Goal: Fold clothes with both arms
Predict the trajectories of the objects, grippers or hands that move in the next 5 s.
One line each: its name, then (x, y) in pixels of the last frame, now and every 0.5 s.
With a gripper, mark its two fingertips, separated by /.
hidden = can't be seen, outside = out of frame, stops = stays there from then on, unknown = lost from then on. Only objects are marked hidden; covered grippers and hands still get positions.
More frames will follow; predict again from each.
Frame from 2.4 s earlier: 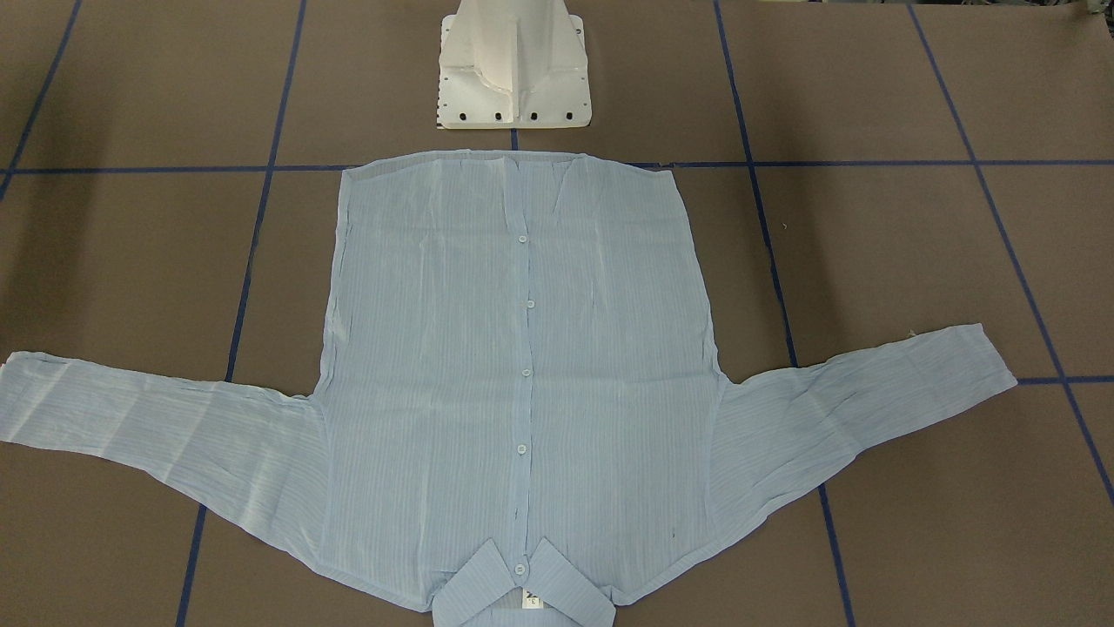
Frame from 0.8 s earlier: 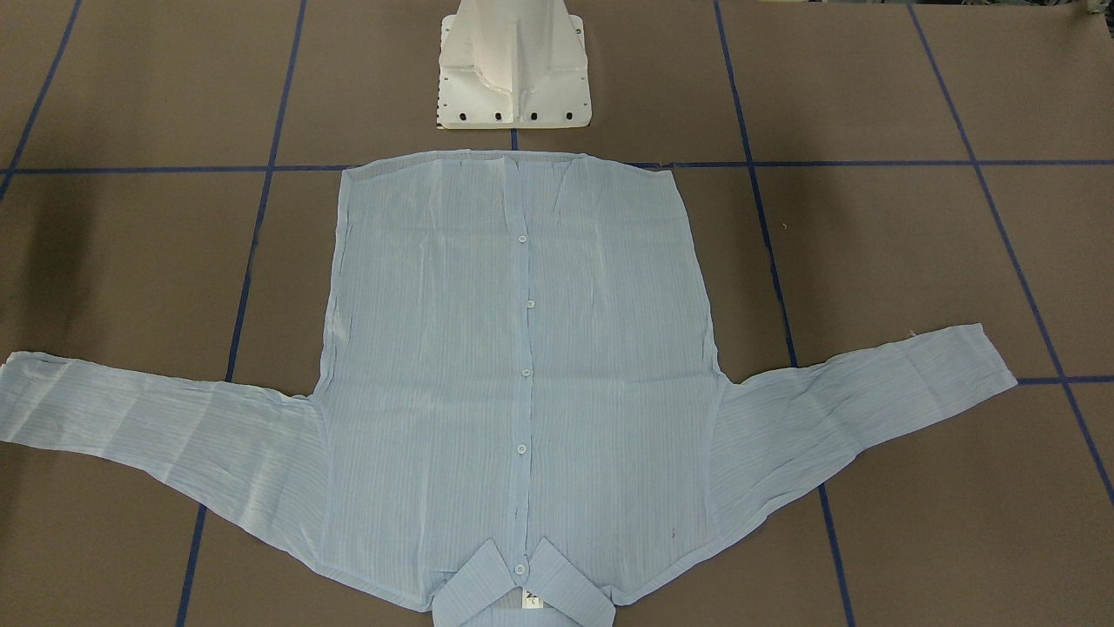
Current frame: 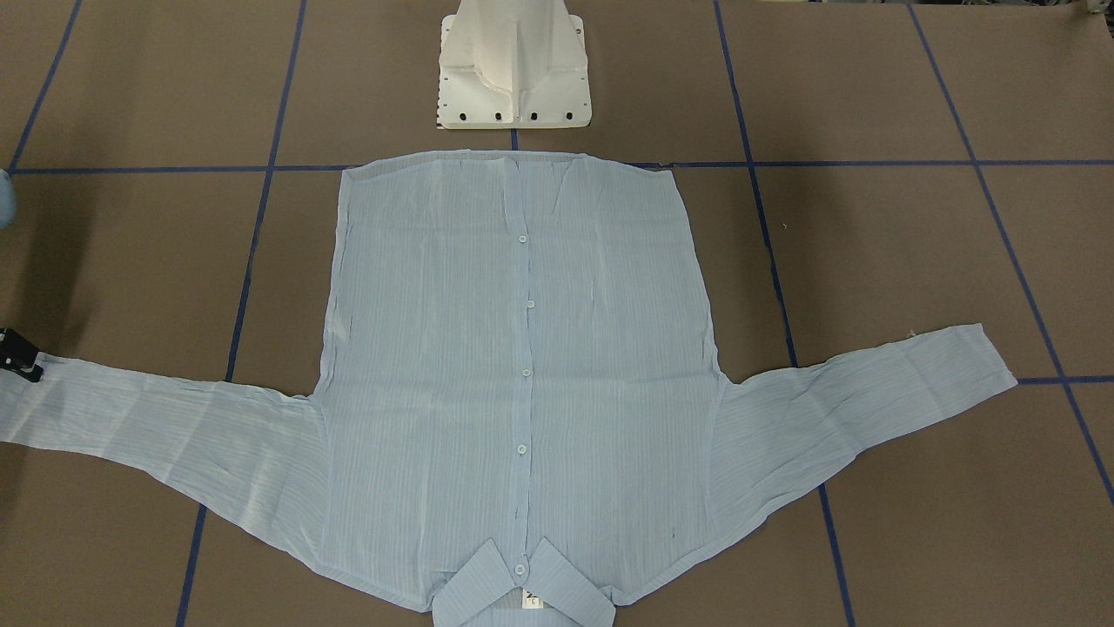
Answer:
light blue button-up shirt: (513, 390) (513, 390) (518, 390) (532, 389) (545, 388) (549, 387) stops
robot's right gripper: (39, 375)/outside (28, 378)/(17, 379) (35, 382)/(34, 382) (152, 421)/(151, 421) (365, 406)/(363, 407) (509, 375)/(508, 376) (583, 360)/(582, 360) (615, 345)/(598, 355) (655, 328)/(601, 355) (606, 350)/(544, 369) (459, 385)/(385, 397)

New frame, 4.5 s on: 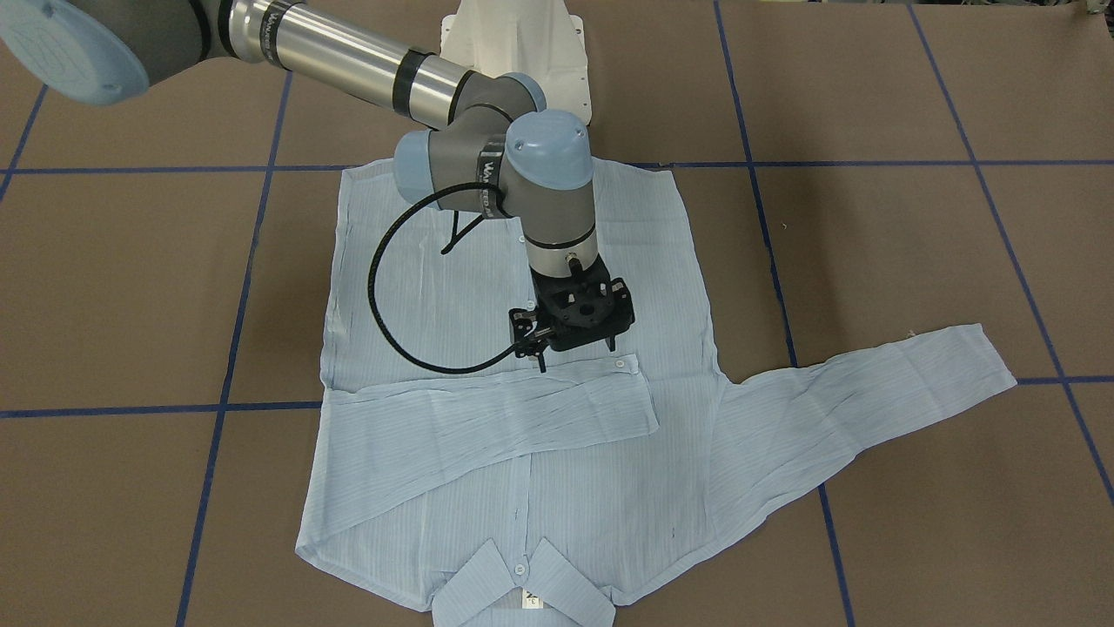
robot's left gripper: outside outside outside/(1100, 301) outside/(1071, 331) (1069, 356)/(1015, 352) (1008, 350)/(960, 345) (993, 344)/(950, 340) (978, 343)/(956, 341) (965, 330)/(964, 330) (923, 339)/(921, 339) (707, 364)/(705, 364)
robot's right gripper: (609, 349)/(546, 368) (463, 384)/(389, 396) (246, 391)/(163, 412) (130, 369)/(45, 391) stops

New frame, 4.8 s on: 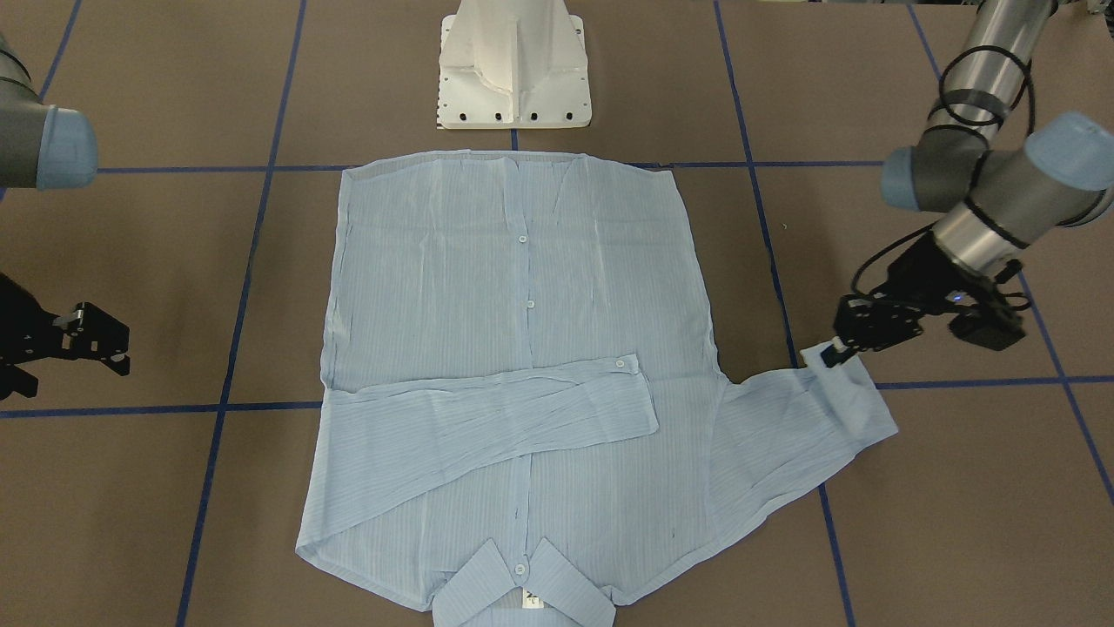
light blue button-up shirt: (545, 387) (534, 385) (523, 384) stops
robot's left gripper: (830, 363)/(828, 363) (619, 352)/(617, 352) (506, 345)/(504, 345) (452, 326)/(450, 326) (441, 298)/(395, 290) (486, 280)/(428, 268) (607, 233)/(551, 220) (697, 203)/(644, 195) (697, 191)/(647, 188) (681, 189)/(649, 188) (676, 186)/(649, 186)
robot's right gripper: (124, 368)/(39, 388) (124, 369)/(39, 388) (124, 368)/(39, 388) (123, 368)/(38, 387) (123, 368)/(39, 387) (168, 341)/(88, 355) (295, 235)/(227, 240) (374, 176)/(314, 177) stops

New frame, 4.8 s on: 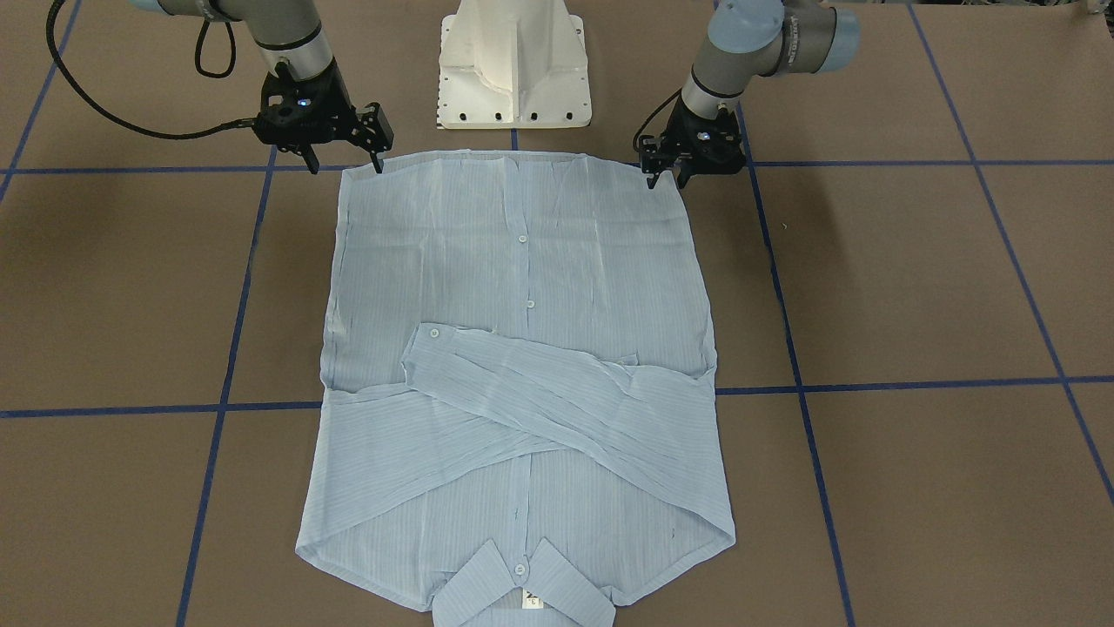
light blue button-up shirt: (519, 383) (519, 383) (519, 383) (519, 383) (519, 383) (519, 382) (519, 378) (519, 373) (522, 317) (527, 279) (529, 304)
robot's left gripper: (678, 188)/(650, 188) (663, 186)/(662, 186) (662, 183)/(662, 183) (659, 181)/(658, 181) (659, 182)/(658, 182) (659, 182)/(658, 182) (659, 182)/(658, 182) (659, 177)/(659, 177) (669, 90)/(669, 90) (667, 40)/(667, 40) (704, 151)/(703, 151)
robot's right gripper: (379, 171)/(320, 172) (374, 172)/(315, 173) (359, 175)/(301, 176) (347, 181)/(296, 183) (354, 185)/(314, 187) (363, 183)/(324, 185) (359, 184)/(334, 185) (350, 178)/(350, 178) (337, 107)/(336, 107) (328, 52)/(328, 52) (334, 124)/(334, 124)

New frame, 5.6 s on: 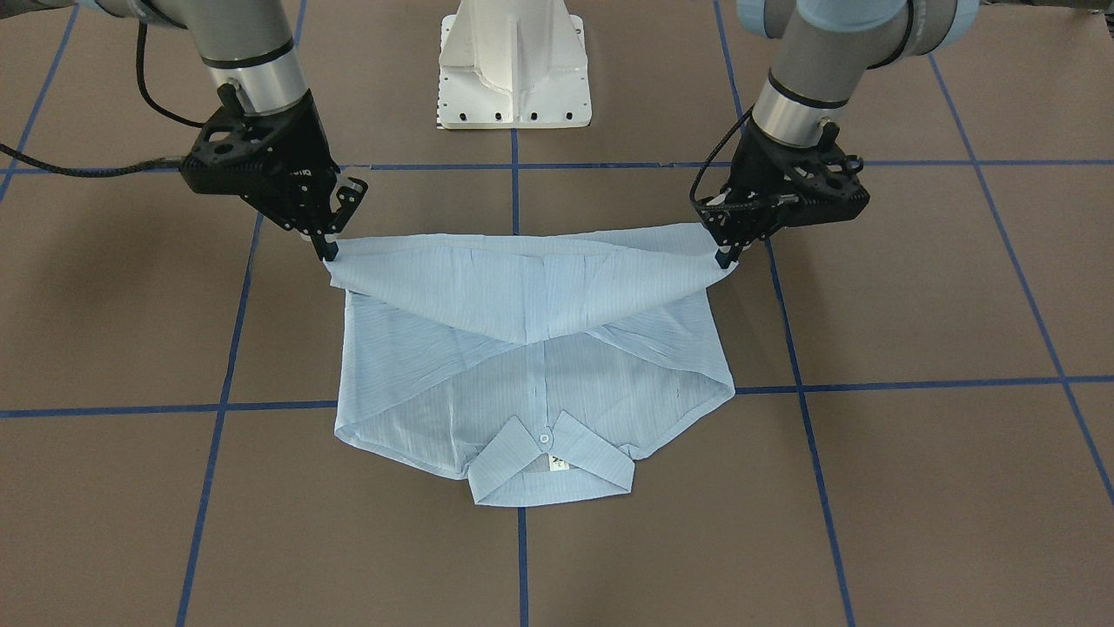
light blue button-up shirt: (531, 352) (531, 353) (531, 355) (531, 357) (531, 357) (531, 357) (531, 357) (531, 357) (543, 355) (571, 350) (601, 352)
robot's left gripper: (724, 263)/(724, 263) (724, 343)/(724, 343) (732, 369)/(731, 370) (729, 368)/(715, 369) (743, 312)/(686, 313) (722, 251)/(668, 247) (712, 233)/(661, 231) (713, 241)/(665, 240) (688, 240)/(675, 239) (696, 231)/(695, 231) (793, 279)/(792, 279)
robot's right gripper: (330, 254)/(330, 254) (329, 349)/(328, 349) (321, 392)/(321, 392) (335, 393)/(320, 392) (370, 377)/(305, 373) stops

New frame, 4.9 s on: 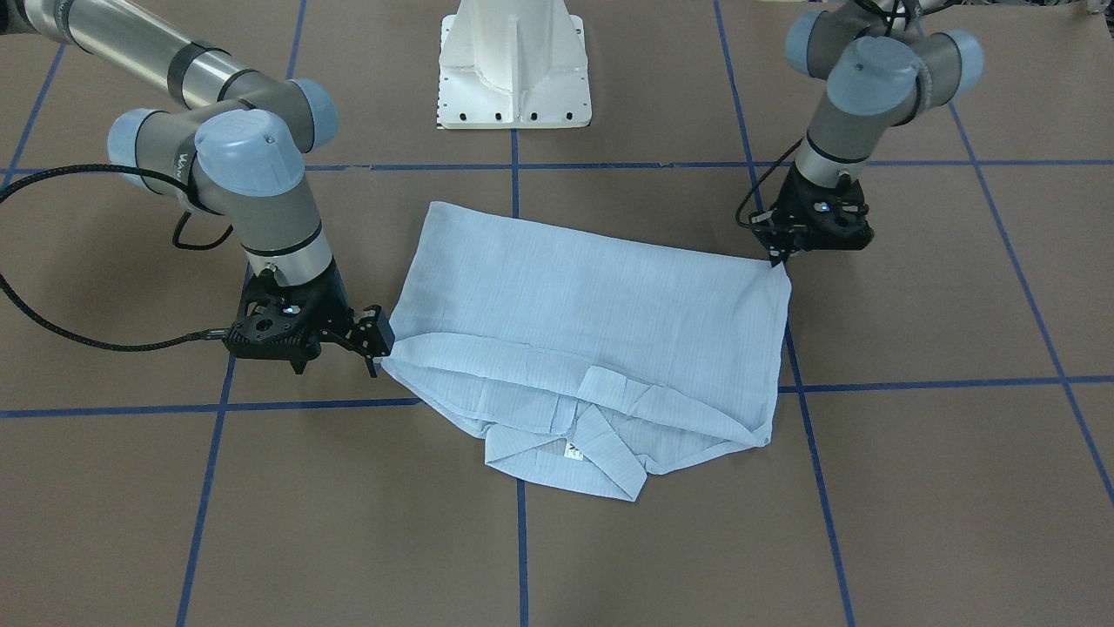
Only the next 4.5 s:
light blue button-up shirt: (594, 347) (632, 378) (660, 402) (668, 411) (675, 420) (675, 420) (675, 420) (653, 414) (612, 403) (571, 393)
robot's left gripper: (771, 263)/(771, 263) (850, 388)/(849, 388) (849, 508)/(849, 508) (868, 499)/(836, 495) (889, 459)/(822, 448) (890, 454)/(823, 444) stops
robot's right gripper: (373, 373)/(305, 370) (385, 369)/(317, 367) (413, 351)/(344, 352) (465, 359)/(398, 356) (530, 386)/(468, 370) (533, 393)/(479, 375) (542, 397)/(496, 384) (543, 393)/(515, 386) (532, 379)/(531, 378) (443, 344)/(442, 343)

